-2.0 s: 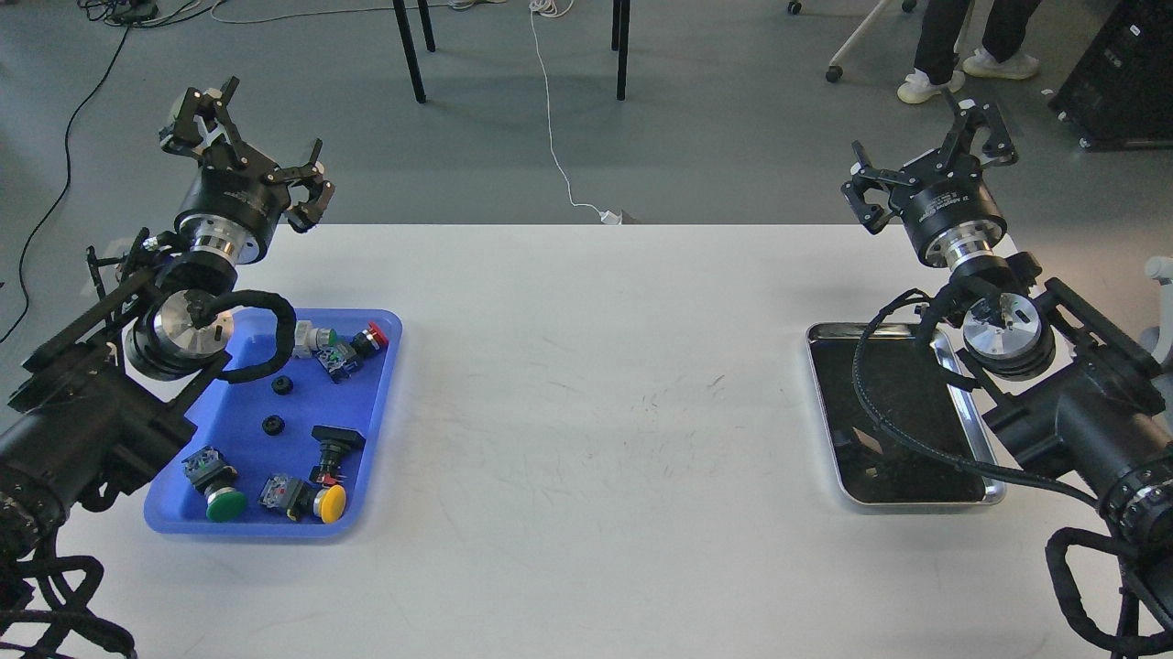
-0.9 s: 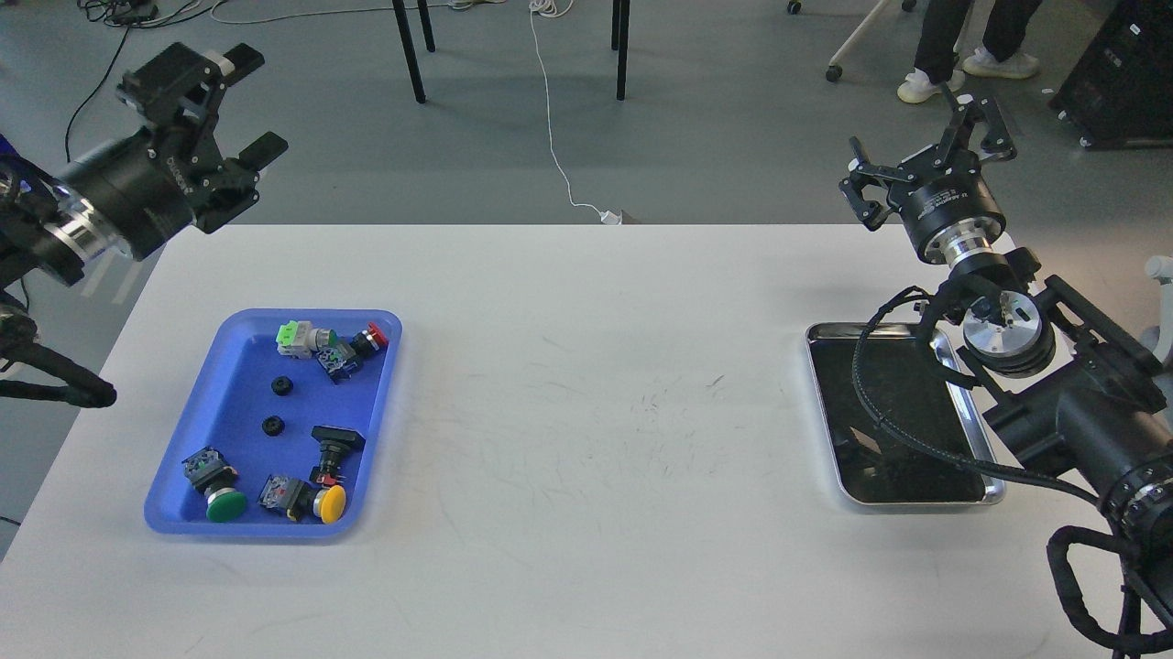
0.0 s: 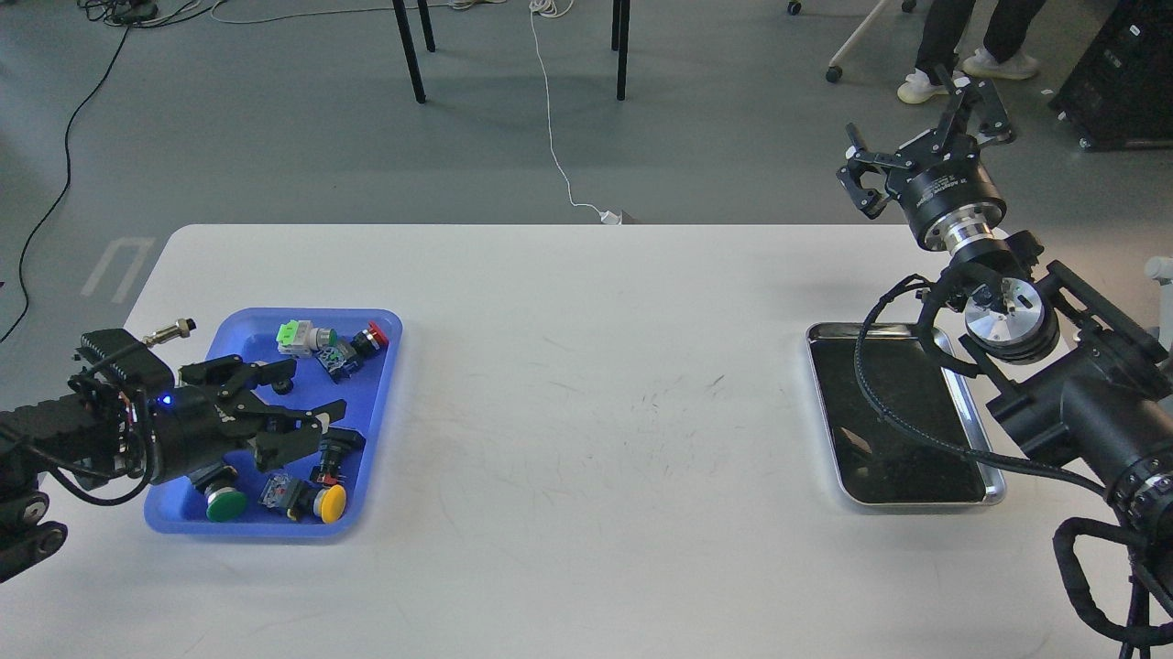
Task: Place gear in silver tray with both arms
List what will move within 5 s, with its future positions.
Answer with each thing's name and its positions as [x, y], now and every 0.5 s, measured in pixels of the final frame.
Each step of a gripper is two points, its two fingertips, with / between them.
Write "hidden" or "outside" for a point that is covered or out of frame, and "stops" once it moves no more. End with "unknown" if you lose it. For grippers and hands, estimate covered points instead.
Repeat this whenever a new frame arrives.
small black gear: hidden [273, 425] [273, 425] [273, 425] [273, 425] [273, 392] [354, 284] hidden hidden hidden [658, 428]
robot's left gripper: [342, 405]/[298, 372] [287, 423]/[255, 402] [278, 424]/[247, 404] [293, 427]/[270, 412] [281, 425]/[260, 412] [277, 412]/[268, 407] [367, 280]/[359, 275] [613, 326]/[606, 317] [681, 411]/[674, 402] [637, 420]/[626, 407] [693, 423]/[657, 388]
robot's right gripper: [937, 71]/[855, 124] [935, 73]/[853, 126] [935, 71]/[854, 125] [936, 72]/[855, 125] [936, 72]/[855, 126] [940, 71]/[858, 124] [988, 44]/[902, 106] [1057, 113]/[986, 192] [1089, 131]/[1018, 212] [1084, 118]/[1013, 200] [1079, 101]/[1007, 184]

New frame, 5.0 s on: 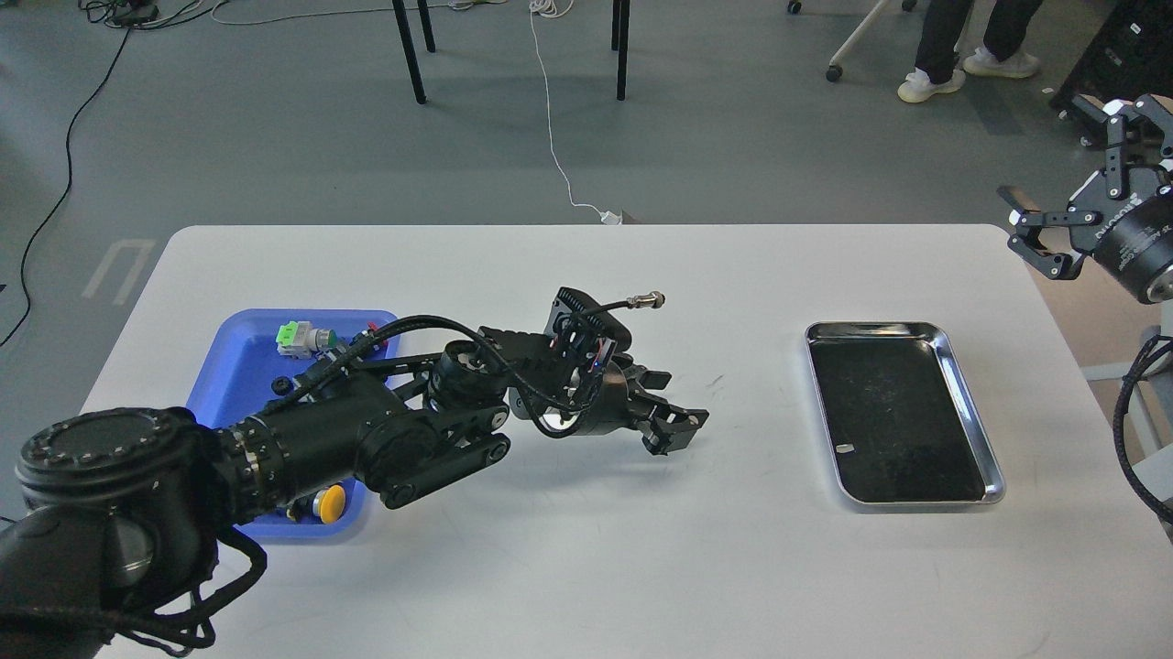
robot's left gripper: [687, 427]/[652, 390] [709, 230]/[655, 230] outside/[414, 76] [193, 19]/[277, 86] [171, 16]/[259, 84] [183, 19]/[269, 87] [170, 14]/[259, 82] [167, 14]/[256, 82] [141, 6]/[232, 76] stops
robot's right gripper: [1079, 102]/[1007, 185] [1093, 27]/[1019, 120] outside/[857, 73] [638, 241]/[699, 243] [632, 405]/[671, 373] [638, 437]/[667, 411] [641, 433]/[667, 410] [654, 433]/[664, 424] [671, 356]/[681, 348] [880, 373]/[890, 364] [915, 442]/[932, 429]

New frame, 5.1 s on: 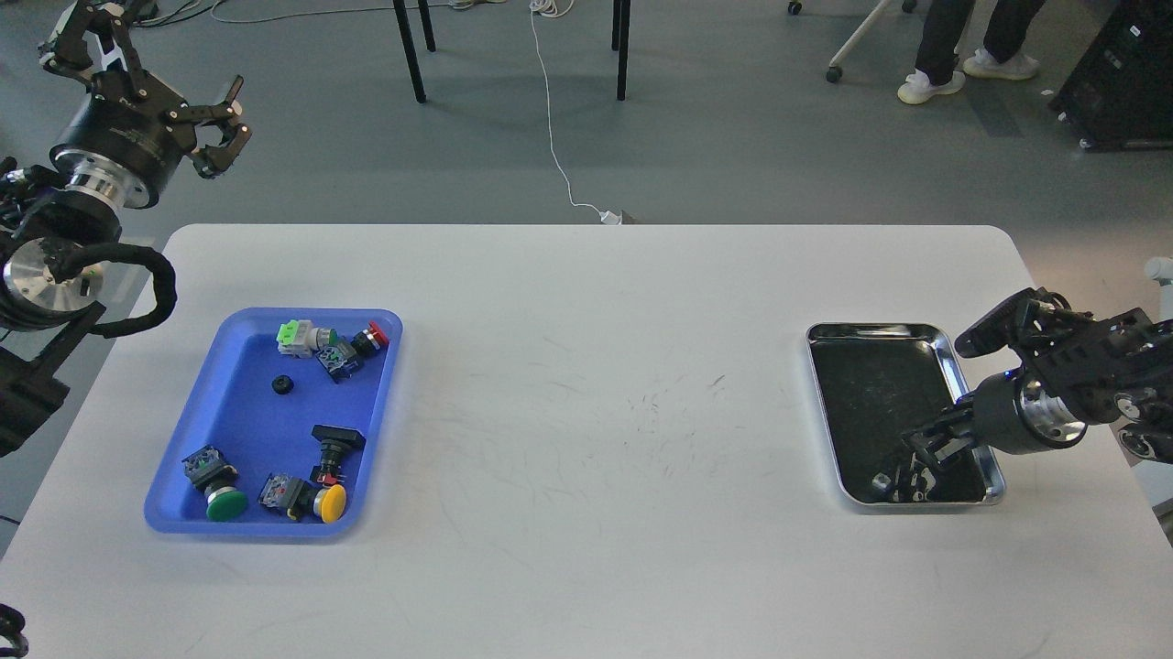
small black gear: [282, 384] [282, 384] [282, 384] [282, 384] [282, 384] [282, 384] [282, 384] [282, 384] [283, 366] [288, 280] hidden
robot's left gripper: [139, 7]/[229, 78] outside/[227, 72] [329, 66]/[325, 139] [416, 235]/[363, 229] [343, 340]/[310, 318] [281, 386]/[250, 368] [304, 389]/[274, 373] [303, 386]/[282, 377] [287, 392]/[277, 389] [335, 251]/[326, 247] [647, 291]/[638, 285]
robot's right gripper: [906, 445]/[929, 426] [835, 382]/[874, 353] [791, 76]/[829, 112] [914, 20]/[872, 101] [951, 132]/[875, 191] [953, 132]/[877, 191] [956, 122]/[880, 182] [959, 118]/[882, 179] [965, 111]/[887, 172] [1032, 57]/[947, 132] [1107, 24]/[1019, 112]

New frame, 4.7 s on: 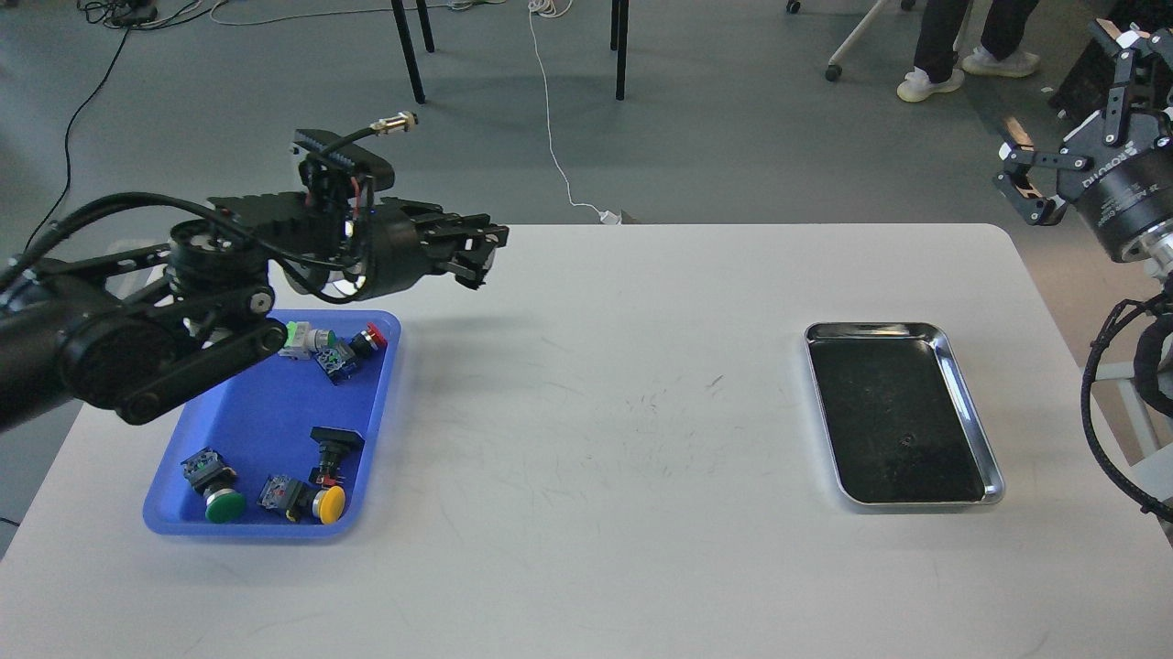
robot's left gripper: [476, 228]/[467, 223] [703, 369]/[695, 362] [686, 410]/[673, 399] [705, 420]/[667, 390] [559, 198]/[520, 232] [252, 70]/[303, 146] [168, 12]/[248, 87] [157, 15]/[238, 89] [157, 14]/[238, 89] [151, 12]/[233, 87] [141, 11]/[223, 86]
robot's right gripper: [1088, 26]/[998, 111] [1107, 15]/[1017, 103] [1072, 19]/[985, 104] [1027, 9]/[953, 97] outside/[863, 65] [673, 152]/[715, 189] [625, 359]/[673, 324] [650, 437]/[683, 396] [631, 441]/[656, 406] [650, 438]/[663, 419] [656, 431]/[665, 419]

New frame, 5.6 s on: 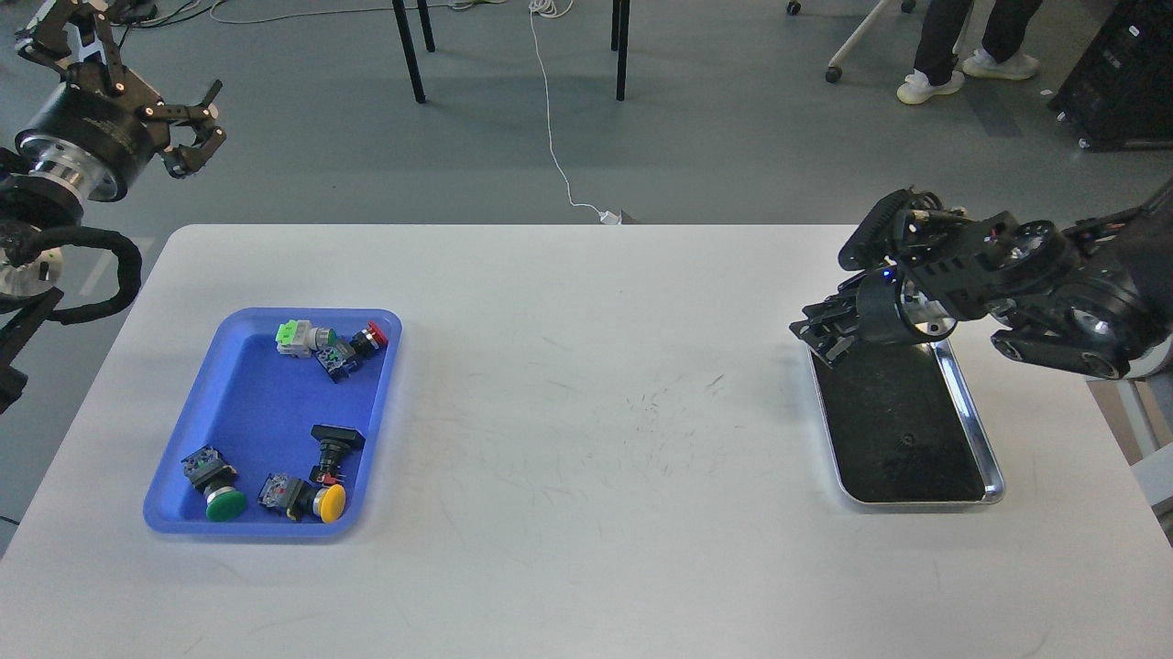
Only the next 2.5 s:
robot's left gripper: [122, 4]/[207, 81] [114, 1]/[200, 79] outside/[203, 73] outside/[205, 74] outside/[287, 72] [271, 23]/[351, 83]
robot's right gripper: [796, 333]/[805, 321] [889, 380]/[902, 365] [882, 389]/[922, 347] [831, 54]/[887, 72] outside outside/[931, 57]

